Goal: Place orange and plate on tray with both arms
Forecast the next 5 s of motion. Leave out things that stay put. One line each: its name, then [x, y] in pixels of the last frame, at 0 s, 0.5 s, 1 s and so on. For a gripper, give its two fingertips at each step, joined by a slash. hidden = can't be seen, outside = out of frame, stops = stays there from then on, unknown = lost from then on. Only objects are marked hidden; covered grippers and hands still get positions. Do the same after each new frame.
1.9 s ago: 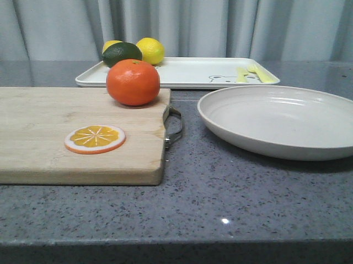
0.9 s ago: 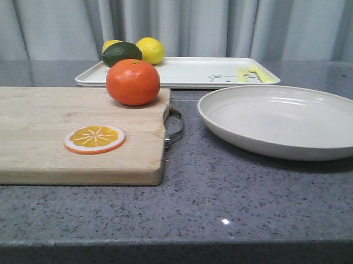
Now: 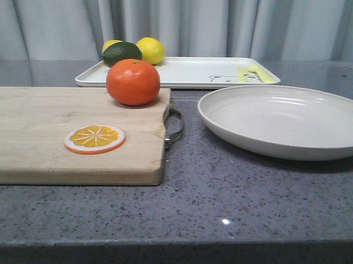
whole orange: [133, 82] [133, 82] [133, 82] [133, 82] [133, 82] [133, 82] [133, 82] [133, 82] [132, 82] [137, 72] [218, 81]
robot's left gripper: outside outside outside outside outside outside [111, 43]/[146, 34] [121, 75]/[156, 67] [121, 79]/[155, 71] [131, 71]/[160, 63] [207, 42]/[242, 29]

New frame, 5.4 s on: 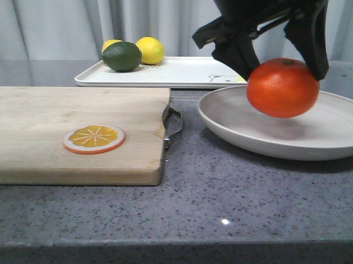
whole orange: [283, 88] [282, 95] [282, 102] [282, 105] stops
robot's left gripper: [268, 80]/[310, 71] [266, 83]/[312, 76] [265, 72]/[315, 65] outside outside outside outside outside stops

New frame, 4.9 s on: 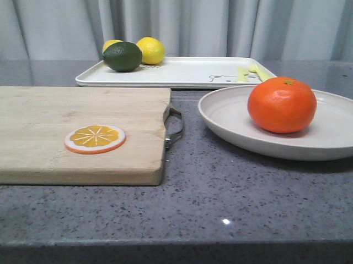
whole orange: [282, 105] [282, 105] [282, 105] [281, 106] [262, 69] [225, 35] [195, 38] [189, 55] [187, 57] [185, 60] [185, 60]
round white plate: [285, 122] [285, 122] [285, 122] [284, 124] [269, 86] [231, 49] [198, 49] [191, 64] [189, 65] [187, 68] [187, 68]
robot's right gripper: outside outside outside outside [348, 67]/[351, 67] [290, 33]/[292, 34] [244, 46]/[246, 47] [236, 62]/[237, 63] [230, 64]/[237, 67] [233, 37]/[241, 42] [257, 4]/[257, 4]

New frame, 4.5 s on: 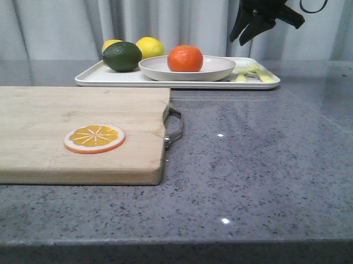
robot's right gripper: [233, 37]/[241, 41] [258, 3]/[258, 3] outside outside outside outside stops

